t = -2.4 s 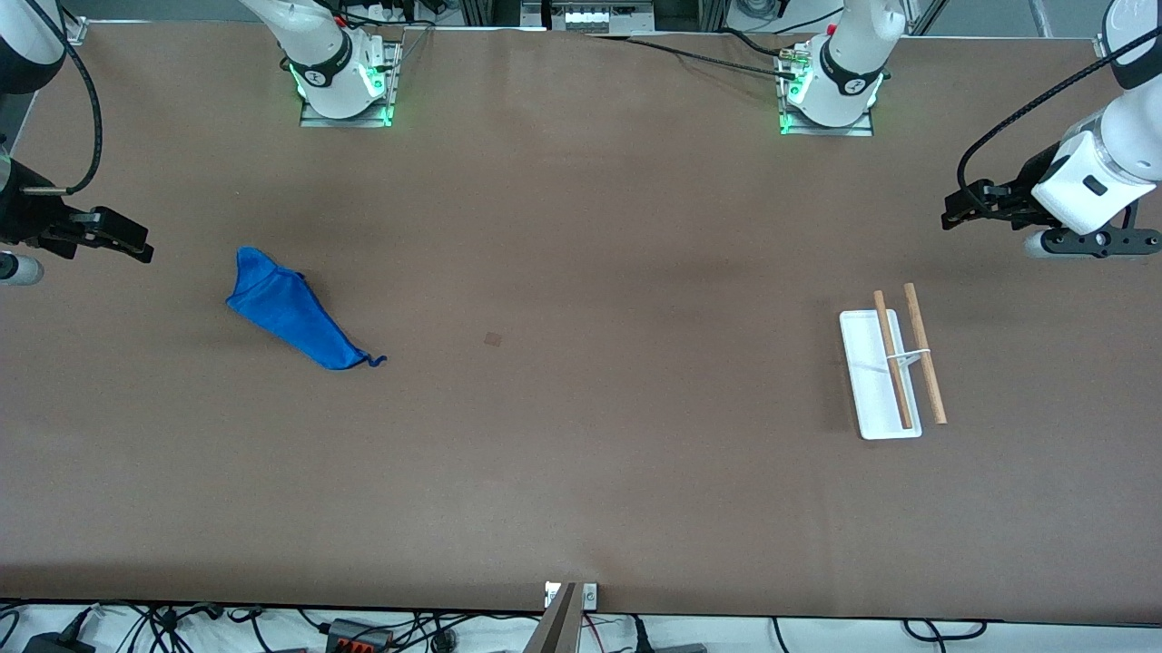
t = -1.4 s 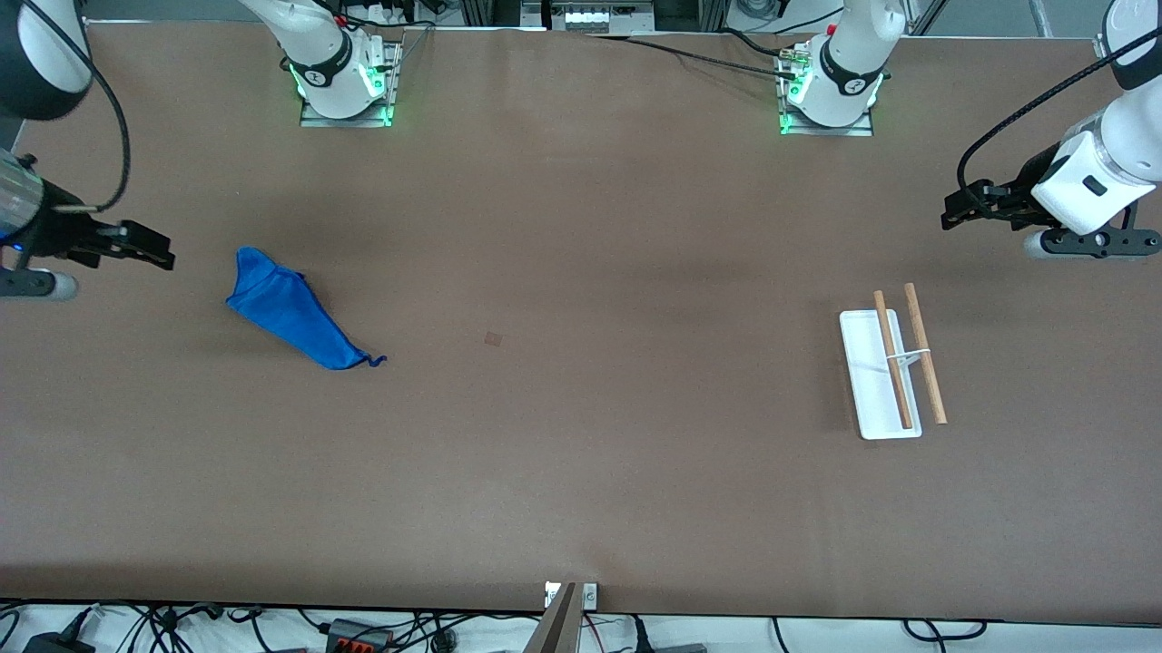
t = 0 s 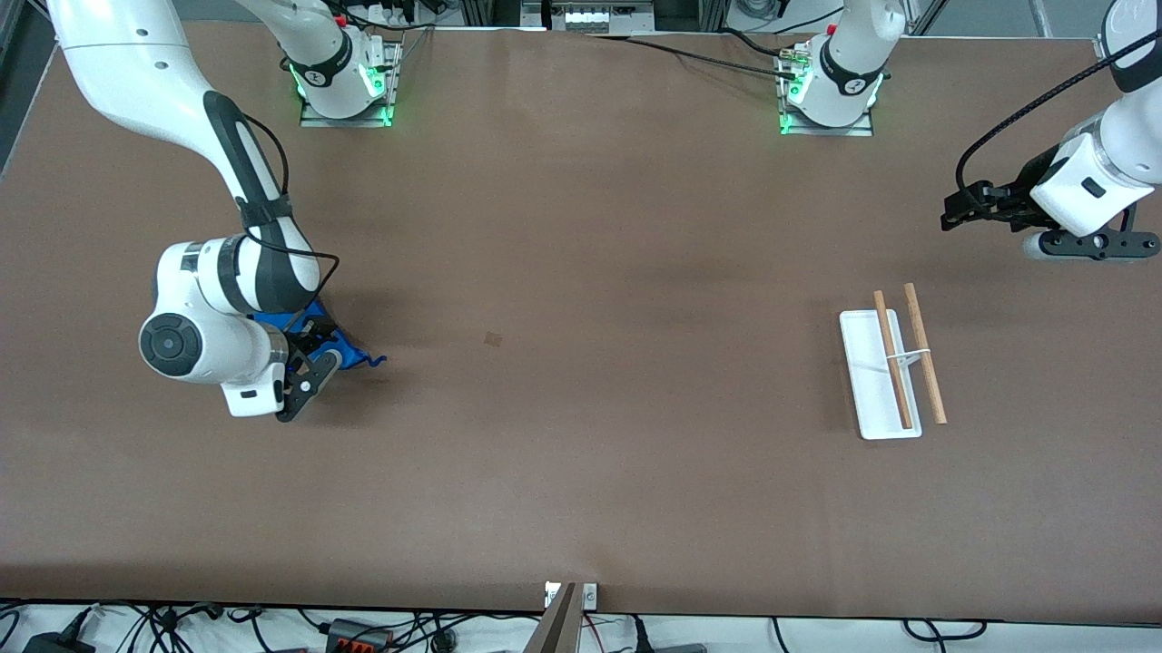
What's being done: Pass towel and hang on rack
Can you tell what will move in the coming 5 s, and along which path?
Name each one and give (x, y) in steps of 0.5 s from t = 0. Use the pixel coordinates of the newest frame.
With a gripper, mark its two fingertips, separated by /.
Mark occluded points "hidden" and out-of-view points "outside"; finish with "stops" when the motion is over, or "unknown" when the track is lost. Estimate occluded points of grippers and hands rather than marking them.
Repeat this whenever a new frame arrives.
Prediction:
blue towel: (292, 310) (292, 310) (292, 310) (292, 310) (296, 313) (345, 332) (484, 314) (581, 302) (631, 292) (636, 274) (661, 283)
robot's left gripper: (945, 224)/(1008, 226) (945, 225)/(1008, 226) (945, 225)/(1008, 227) (945, 225)/(1008, 227) (945, 225)/(1009, 227) (943, 220)/(1006, 222) (938, 206)/(1000, 208) (905, 196)/(960, 199) (845, 207)/(875, 238) (785, 251)/(794, 299) (708, 260)/(716, 311)
robot's right gripper: (298, 379)/(330, 339) (338, 384)/(355, 338) (347, 386)/(358, 345) (355, 372)/(360, 354) (354, 360)/(354, 359) (371, 322)/(372, 320) (478, 273)/(479, 271) (583, 255)/(584, 254) (641, 235)/(642, 234) (663, 223)/(664, 222) (671, 220)/(672, 219)

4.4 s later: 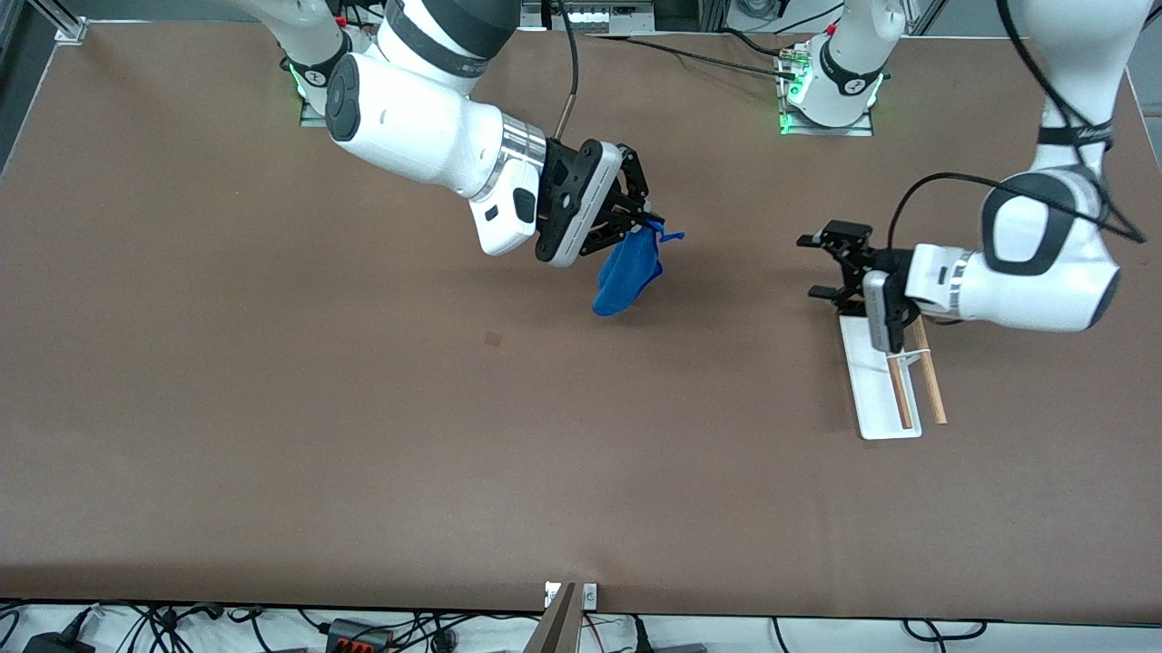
blue towel: (628, 272) (663, 283) (657, 282) (652, 281) (650, 283) (648, 284) (644, 284) (637, 286) (635, 290) (644, 295) (704, 329)
robot's left gripper: (799, 241)/(810, 288) (722, 260)/(730, 310) (683, 261)/(685, 314) (657, 257)/(657, 311) (646, 260)/(647, 315) (649, 280)/(649, 334) (650, 286)/(649, 341) (638, 292)/(637, 325) (634, 307)/(634, 309) (646, 310)/(646, 311) (705, 314)/(705, 315)
robot's right gripper: (658, 225)/(658, 223) (671, 220)/(672, 219) (671, 220)/(672, 218) (671, 220)/(672, 219) (671, 221)/(672, 220) (672, 224)/(672, 223) (672, 225)/(673, 224) (672, 226)/(673, 224) (671, 226)/(672, 225) (645, 257)/(663, 225) (519, 299)/(564, 249)

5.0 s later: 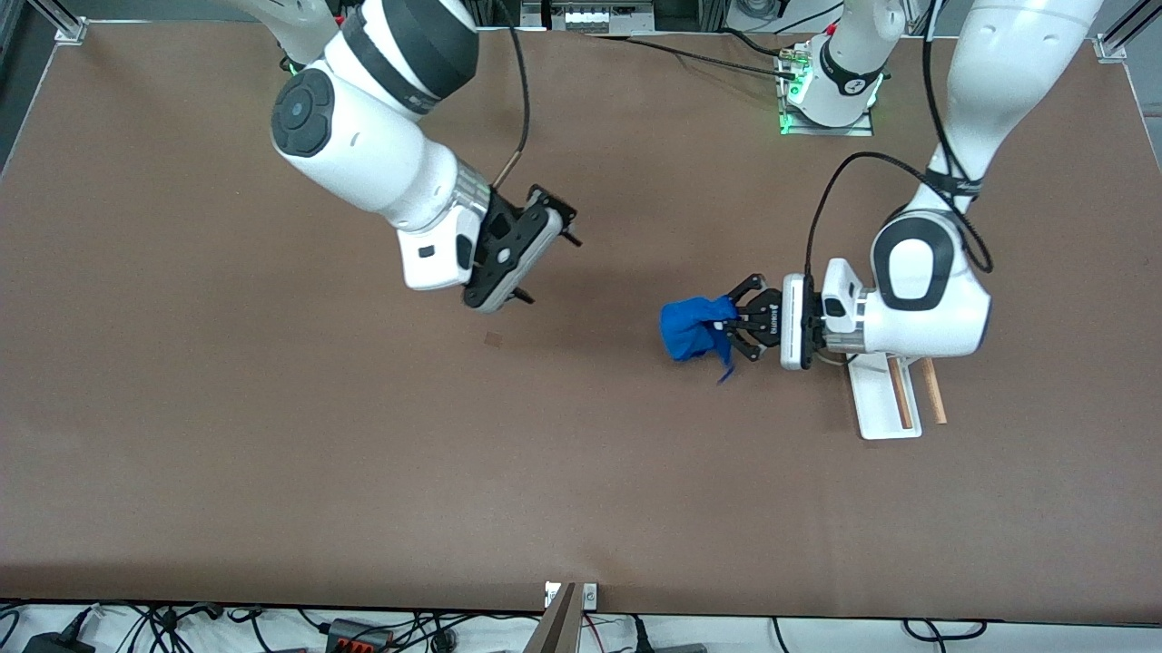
blue towel: (697, 330) (777, 321) (851, 314) (889, 308) (880, 303) (874, 325) (868, 347) (879, 367) (877, 372) (884, 368) (876, 338)
robot's left gripper: (699, 315)/(699, 316) (780, 302)/(780, 304) (870, 301)/(871, 303) (920, 300)/(920, 301) (923, 291)/(924, 293) (956, 331)/(956, 333) (909, 340)/(910, 342) (909, 353)/(909, 355) (907, 366)/(908, 368) (919, 363)/(920, 365) (908, 341)/(909, 342)
robot's right gripper: (530, 297)/(574, 245) (389, 326)/(447, 300) (281, 341)/(344, 336) (122, 335)/(187, 343) (78, 299)/(150, 306) (96, 270)/(163, 276) (96, 252)/(164, 257) (93, 253)/(162, 257) stops

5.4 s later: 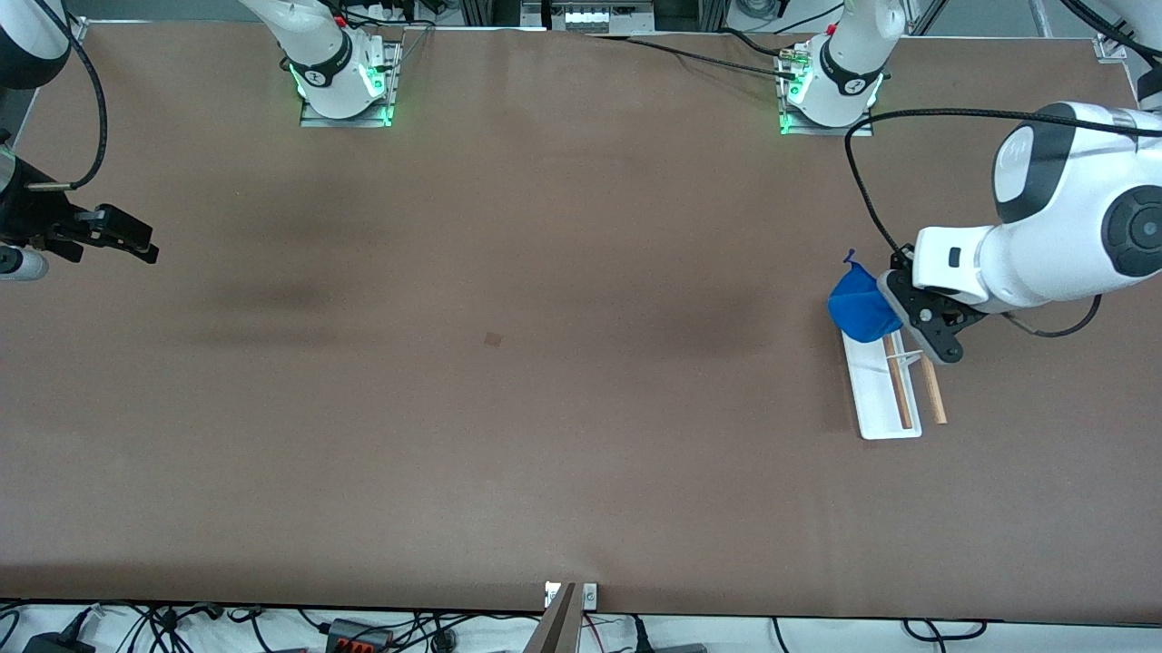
blue towel: (862, 305) (873, 316) (883, 340) (900, 350) (917, 351) (920, 349) (911, 346) (904, 345) stops
robot's left gripper: (890, 299)/(891, 300) (896, 308)/(897, 309) (904, 330)/(905, 331) (923, 345)/(924, 346) (952, 347)/(953, 348) (953, 342)/(953, 344) (945, 340)/(946, 341) (939, 340)/(940, 341) (945, 339)/(946, 341) (943, 332)/(954, 346) (948, 311)/(982, 355)
robot's right gripper: (83, 256)/(152, 257) (87, 255)/(157, 256) (83, 243)/(153, 244) (95, 234)/(163, 235) (94, 209)/(163, 210) stops

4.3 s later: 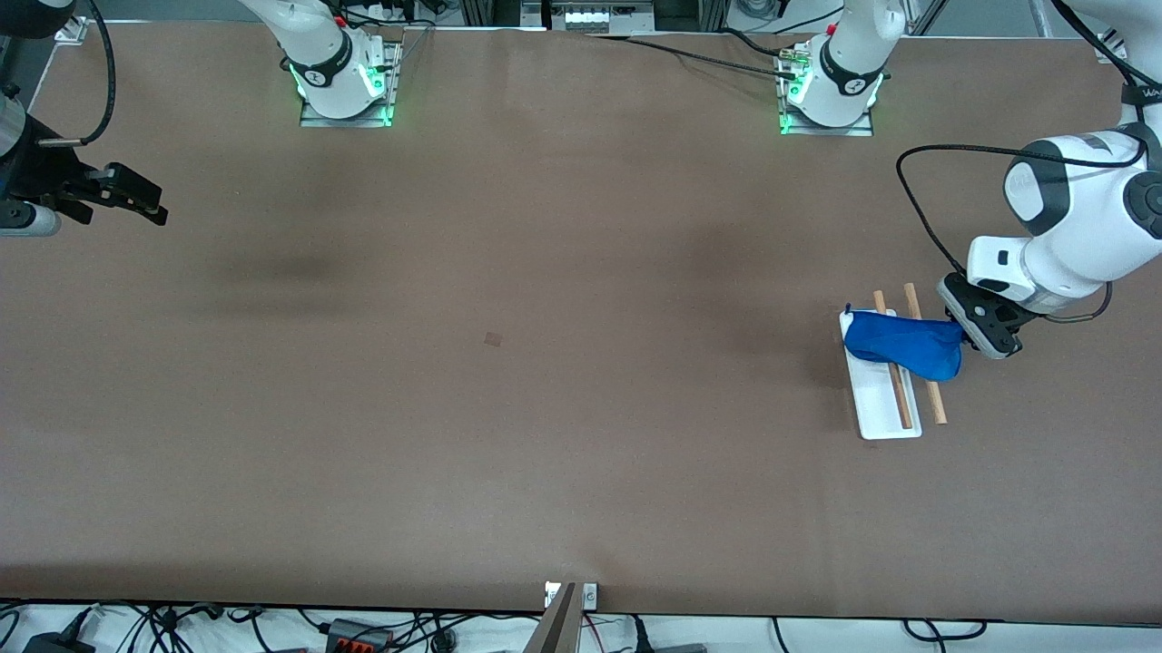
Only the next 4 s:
robot's left gripper: (946, 337)/(950, 342) (945, 321)/(971, 354) (952, 294)/(988, 340) (957, 261)/(1003, 301) (968, 237)/(1026, 262) (979, 225)/(1044, 231) (965, 218)/(1031, 220) stops

